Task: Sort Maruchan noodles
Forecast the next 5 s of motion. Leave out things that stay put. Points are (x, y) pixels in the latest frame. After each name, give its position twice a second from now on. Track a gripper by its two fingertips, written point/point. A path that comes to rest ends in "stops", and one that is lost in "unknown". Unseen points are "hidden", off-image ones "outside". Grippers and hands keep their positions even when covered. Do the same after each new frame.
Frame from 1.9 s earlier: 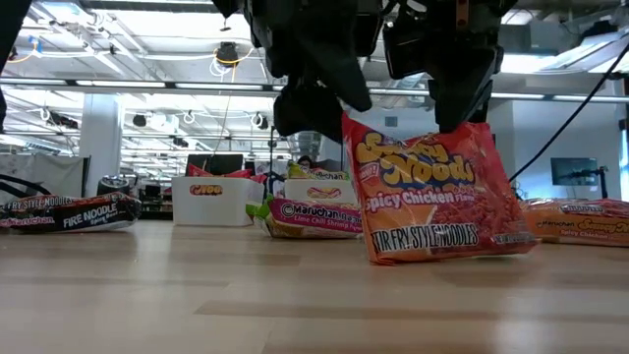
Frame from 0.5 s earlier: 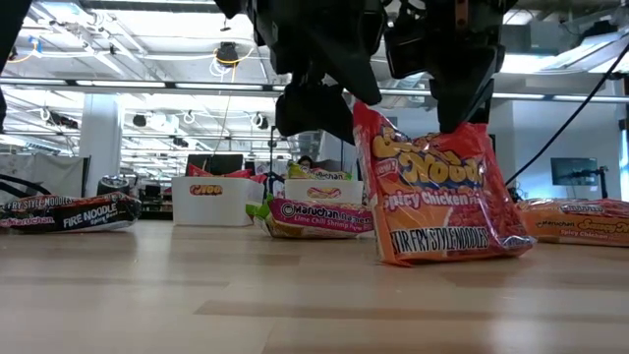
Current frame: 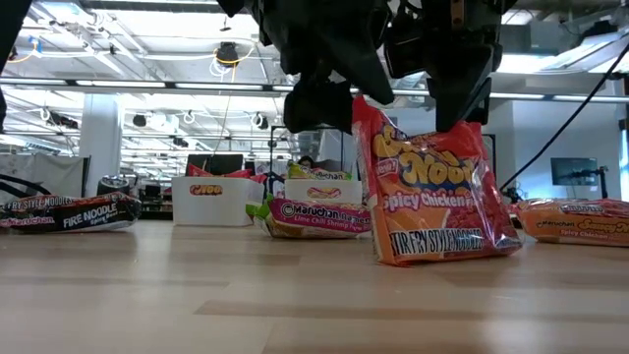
red-orange spicy chicken noodle packet: (435, 189) (433, 191) (433, 190) (438, 192) (438, 197) (400, 188) (321, 144) (256, 114) (223, 138) (222, 164) (220, 171)
robot's left gripper: (373, 136)/(389, 102) (354, 146)/(372, 117) (376, 160)/(399, 126) (379, 171)/(398, 140) (386, 157)/(386, 157) (356, 159)/(356, 159) (301, 98)/(301, 98) (236, 86)/(236, 86) (210, 108)/(210, 108) (217, 142)/(217, 142) (216, 160)/(216, 160)
robot's right gripper: (440, 131)/(440, 132) (439, 131)/(439, 132) (440, 131)/(440, 131) (438, 130)/(438, 131) (436, 128)/(436, 131) (429, 118)/(435, 136) (401, 58)/(406, 74) (406, 70)/(409, 82) (404, 88)/(408, 97) (408, 95)/(413, 104) (414, 99)/(419, 107)

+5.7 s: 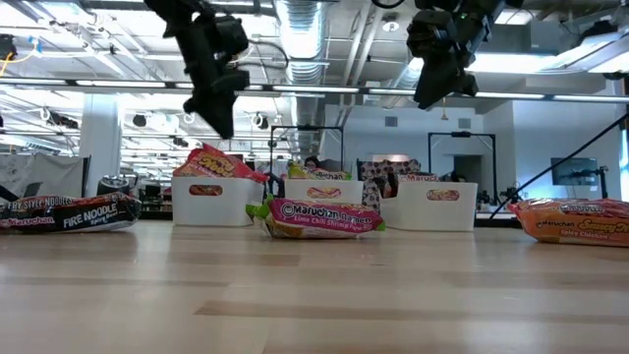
robot's left gripper: (226, 139)/(230, 138) (216, 135)/(221, 129) (199, 173)/(204, 169) (209, 182)/(216, 178) (207, 182)/(214, 178) (235, 132)/(241, 126) (234, 73)/(239, 64) (195, 47)/(199, 35) (178, 45)/(180, 32) (67, 28)/outside outside
robot's right gripper: (413, 101)/(418, 109) (413, 102)/(419, 109) (413, 102)/(419, 109) (413, 102)/(418, 109) (407, 99)/(413, 107) (406, 96)/(411, 105) (379, 75)/(380, 87) (357, 86)/(359, 96) (343, 111)/(342, 121) (336, 101)/(336, 117) (340, 92)/(337, 111)

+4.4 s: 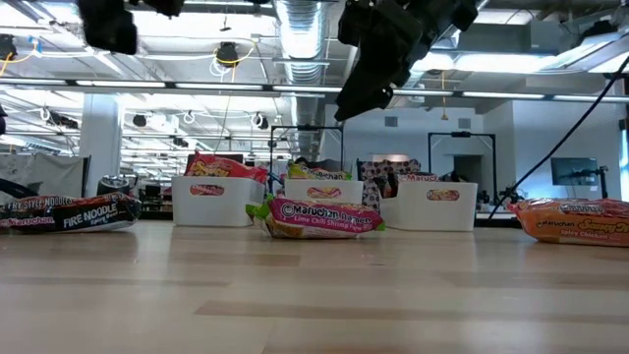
pink-green lime chili shrimp ramen packet: hidden hidden hidden hidden hidden hidden hidden hidden hidden (111, 185) (188, 151)
robot's left gripper: (97, 30)/(94, 7) outside outside outside outside outside outside outside (68, 177)/(68, 177) (118, 159)/(118, 159) (193, 124)/(193, 124)
robot's right gripper: (336, 104)/(336, 119) (339, 92)/(336, 111) (338, 91)/(338, 112) (338, 90)/(338, 112) (338, 90)/(338, 112) (338, 90)/(338, 112) (337, 93)/(338, 113) (337, 92)/(338, 113) (337, 92)/(340, 115) (353, 54)/(360, 98) (347, 37)/(360, 88)

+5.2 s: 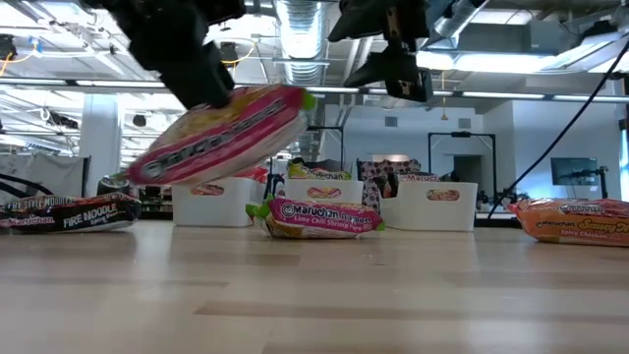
pink-green lime chili shrimp ramen packet: (218, 138) (286, 95) (303, 80) (291, 86) (302, 113) (319, 134) (331, 142) (326, 156) (329, 164) (329, 172) (332, 173)
robot's left gripper: (224, 106)/(224, 106) (280, 72)/(280, 72) (312, 50)/(312, 50) (316, 66)/(316, 66) (326, 57)/(327, 42) (325, 49)/(328, 36) (319, 62)/(322, 50) (317, 67)/(320, 56) (314, 75)/(317, 65) (312, 78)/(316, 68) (309, 84)/(313, 74)
robot's right gripper: (332, 37)/(347, 86) (326, 48)/(342, 92) (322, 46)/(335, 82) (325, 75)/(326, 77) (329, 96)/(329, 97) (340, 121)/(340, 122) (352, 133)/(351, 134) (338, 152)/(338, 151) (346, 153)/(345, 153) (344, 172)/(344, 171) (354, 170)/(355, 168)

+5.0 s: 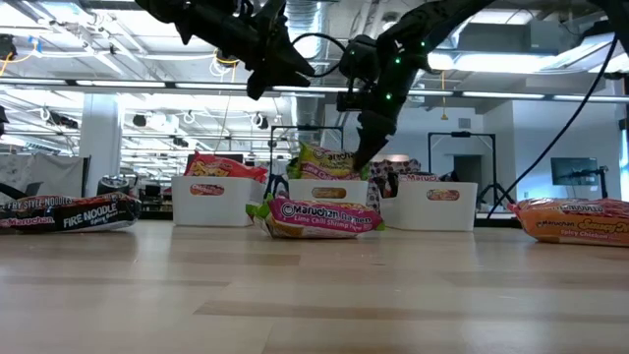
red-orange spicy chicken noodle packet: (582, 221) (582, 221) (582, 221) (582, 221) (582, 221) (582, 221) (582, 221) (585, 220) (518, 178) (451, 135) (400, 111)
robot's left gripper: (309, 84)/(313, 74) (300, 76)/(304, 66) (274, 35)/(277, 25) (261, 51)/(262, 40) (259, 49)/(259, 37) (257, 51)/(257, 39) (257, 52)/(258, 41) (257, 55)/(258, 44) (256, 56)/(258, 46) (253, 84)/(259, 72) (285, 91)/(292, 78)
robot's right gripper: (354, 170)/(355, 168) (383, 147)/(383, 148) (452, 137)/(453, 141) (517, 124)/(516, 129) (583, 106)/(594, 114) (594, 157)/(610, 162) (589, 218)/(609, 213) (592, 225)/(597, 224) (552, 189)/(552, 189) (461, 121)/(461, 121) (406, 102)/(406, 102)

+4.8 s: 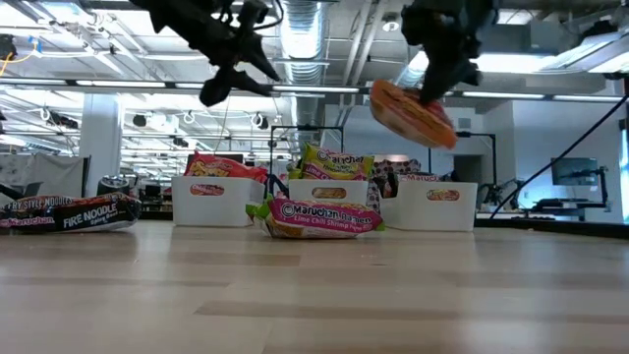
red-orange spicy chicken noodle packet: (413, 114) (381, 105) (354, 113) (340, 107) (333, 105) (331, 104) (332, 104) (331, 102) stops
robot's left gripper: (270, 93)/(277, 81) (289, 95)/(296, 82) (298, 83)/(305, 70) (297, 85)/(304, 73) (298, 83)/(305, 71) (300, 80)/(306, 67) (309, 85)/(311, 81) (312, 78)/(312, 78) (309, 67)/(309, 67) (306, 70)/(311, 52) (300, 94)/(309, 73)
robot's right gripper: (420, 106)/(420, 106) (390, 98)/(390, 98) (362, 108)/(362, 108) (344, 102)/(344, 102) (343, 101)/(343, 101) (335, 93)/(335, 93) (335, 94)/(335, 94) (339, 96)/(339, 96) (336, 93)/(336, 93) stops

